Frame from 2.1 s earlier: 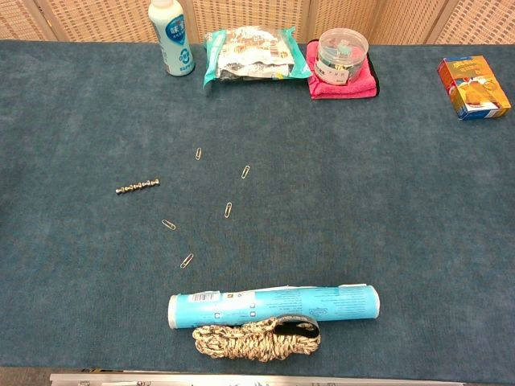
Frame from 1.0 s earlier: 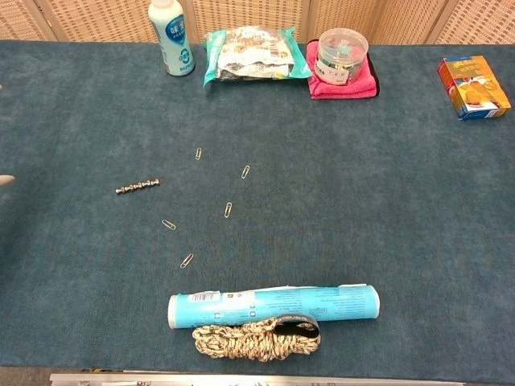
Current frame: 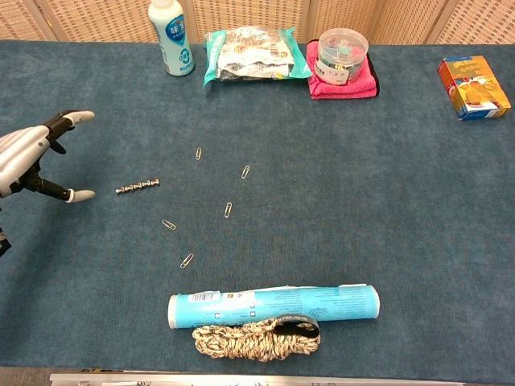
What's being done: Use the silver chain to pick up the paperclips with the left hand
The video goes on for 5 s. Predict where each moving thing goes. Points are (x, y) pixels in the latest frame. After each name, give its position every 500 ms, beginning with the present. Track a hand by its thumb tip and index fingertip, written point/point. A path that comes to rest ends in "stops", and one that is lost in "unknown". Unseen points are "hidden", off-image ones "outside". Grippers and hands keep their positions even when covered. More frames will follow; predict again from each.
left robot hand: (94, 194)/(93, 116) (105, 195)/(105, 119) (117, 193)/(115, 119) (129, 193)/(127, 121) (135, 195)/(131, 126) (127, 188)/(121, 121) (124, 183)/(120, 115) (125, 186)/(130, 133) (125, 184)/(134, 153) (124, 187)/(134, 161) (124, 195)/(134, 163)

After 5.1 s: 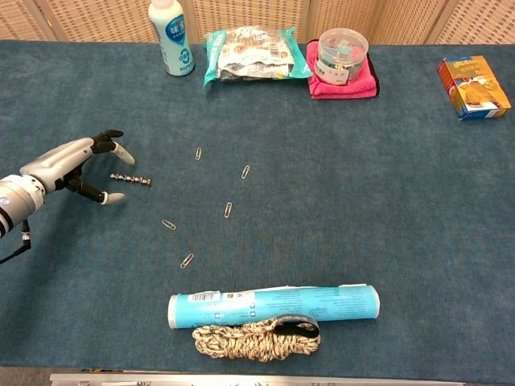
silver magnetic chain: (131, 179) (131, 179) (131, 179) (131, 179) (131, 179) (130, 181) (130, 180) (130, 180) (131, 178) (130, 173) (132, 164)
left robot hand: (124, 196)/(134, 163) (125, 196)/(132, 169) (124, 192)/(130, 173) (122, 186)/(128, 174) (120, 184)/(126, 175) (119, 182)/(123, 176) (118, 184)/(122, 177) (116, 184)/(119, 177) (118, 182)/(118, 176) (115, 176)/(115, 170) (116, 166)/(116, 160)

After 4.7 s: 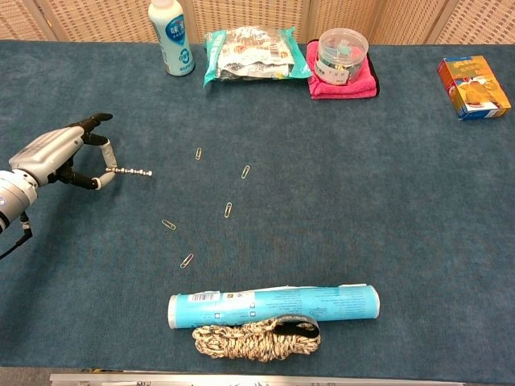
silver magnetic chain: (129, 171) (134, 159) (147, 149) (157, 147) (170, 147) (177, 149) (183, 149) (199, 155) (207, 162) (214, 161) (226, 163)
metal paperclip: (199, 154) (199, 154) (199, 154) (199, 154) (199, 154) (199, 153) (204, 154) (218, 158) (224, 166) (231, 165) (242, 168)
left robot hand: (113, 174)/(113, 168) (117, 161)/(117, 154) (131, 150)/(130, 144) (142, 147)/(141, 141) (154, 147)/(154, 141) (160, 148)/(160, 142) (168, 148)/(167, 142) (184, 154)/(183, 148) (193, 160)/(193, 154) (201, 159)/(200, 153) (212, 162)/(211, 155)

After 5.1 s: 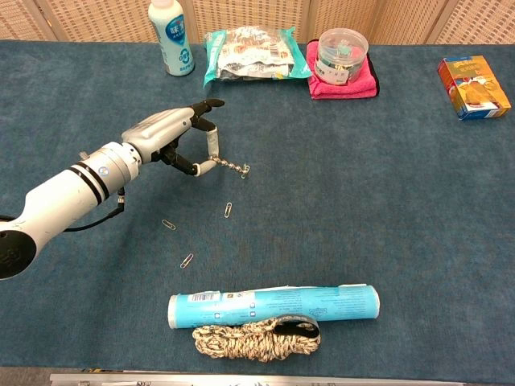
silver magnetic chain: (229, 164) (226, 165) (221, 165) (213, 174) (213, 192) (209, 199) (202, 192) (159, 166) (118, 158) (123, 164) (123, 164)
metal paperclip: (245, 169) (242, 169) (238, 169) (231, 178) (232, 195) (228, 202) (220, 195) (178, 168) (139, 158) (143, 162) (143, 162)
metal paperclip: (245, 172) (244, 171) (240, 170) (233, 179) (234, 196) (230, 203) (223, 196) (181, 169) (142, 159) stops
metal paperclip: (228, 210) (228, 210) (228, 210) (228, 210) (228, 210) (227, 210) (219, 203) (178, 175) (139, 163) (143, 165) (143, 165)
left robot hand: (215, 162)/(214, 156) (213, 163)/(212, 157) (207, 163)/(206, 157) (197, 173)/(196, 166) (199, 190)/(197, 183) (194, 198)/(192, 191) (184, 191)/(183, 184) (142, 165)/(140, 160) (102, 159)/(100, 154) (80, 147)/(89, 122) outside

